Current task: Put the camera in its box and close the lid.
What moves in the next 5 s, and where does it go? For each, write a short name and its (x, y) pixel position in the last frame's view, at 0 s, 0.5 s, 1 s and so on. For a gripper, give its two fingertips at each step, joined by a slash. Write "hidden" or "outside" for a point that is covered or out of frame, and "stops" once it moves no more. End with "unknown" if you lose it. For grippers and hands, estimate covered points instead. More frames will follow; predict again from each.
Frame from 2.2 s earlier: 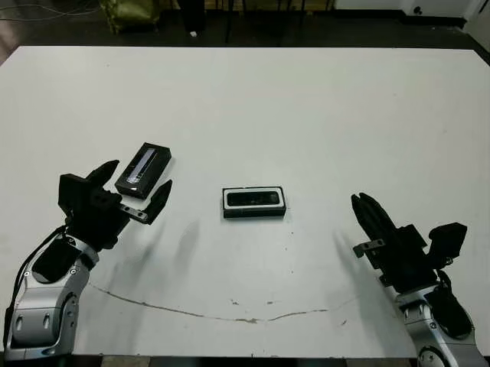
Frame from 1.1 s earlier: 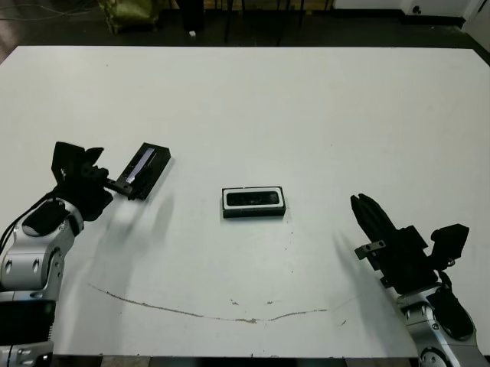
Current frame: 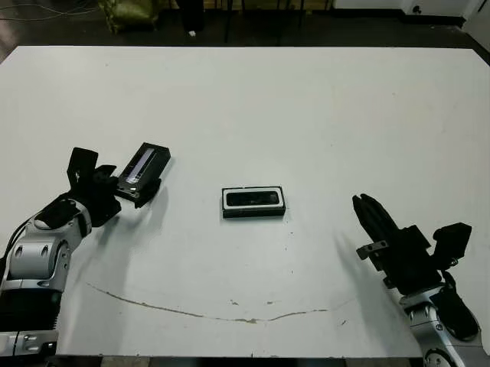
black box lid: (143, 171) (143, 171) (140, 169) (145, 167) (168, 150) (191, 132) (211, 143) (230, 171) (227, 183) (236, 190) (246, 193)
left gripper: (116, 167)/(161, 180) (113, 172)/(157, 180) (119, 173)/(152, 180) (124, 173)/(156, 183) (145, 154)/(176, 171) (167, 135)/(196, 159) (188, 139)/(212, 168) (210, 160)/(224, 191) (205, 170)/(219, 202) (215, 177)/(226, 209) (226, 182)/(234, 213)
right gripper: (354, 196)/(363, 193) (354, 200)/(363, 197) (357, 197)/(365, 195) (358, 198)/(366, 196) (357, 200)/(365, 197) (357, 201)/(365, 199) (360, 202)/(368, 200) (364, 202)/(373, 200) (364, 204)/(373, 202) (368, 202)/(376, 200) (372, 202)/(379, 200)

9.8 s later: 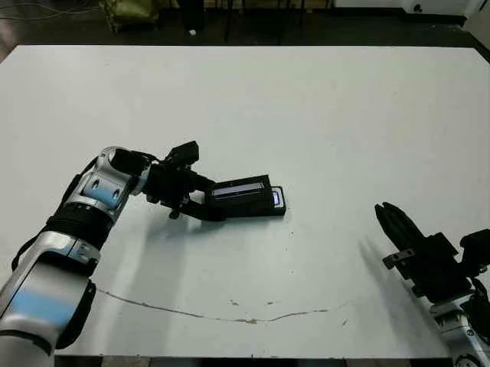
black box lid: (240, 196) (254, 195) (256, 197) stops
left gripper: (217, 185)/(226, 218) (232, 183)/(240, 217) (234, 183)/(242, 218) (237, 183)/(243, 218) (241, 182)/(245, 223) (246, 181)/(246, 227) (249, 176)/(250, 226) (252, 175)/(255, 226) (258, 184)/(259, 236) (260, 176)/(265, 229) (262, 163)/(268, 215)

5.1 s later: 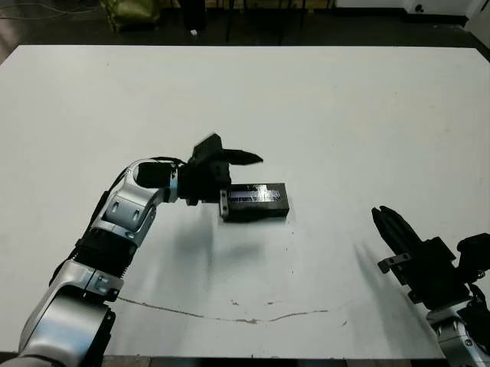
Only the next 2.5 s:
left gripper: (263, 161)/(268, 212) (248, 143)/(270, 168) (256, 153)/(271, 160) (262, 176)/(268, 179) (259, 179)/(265, 182) (190, 135)/(196, 137)

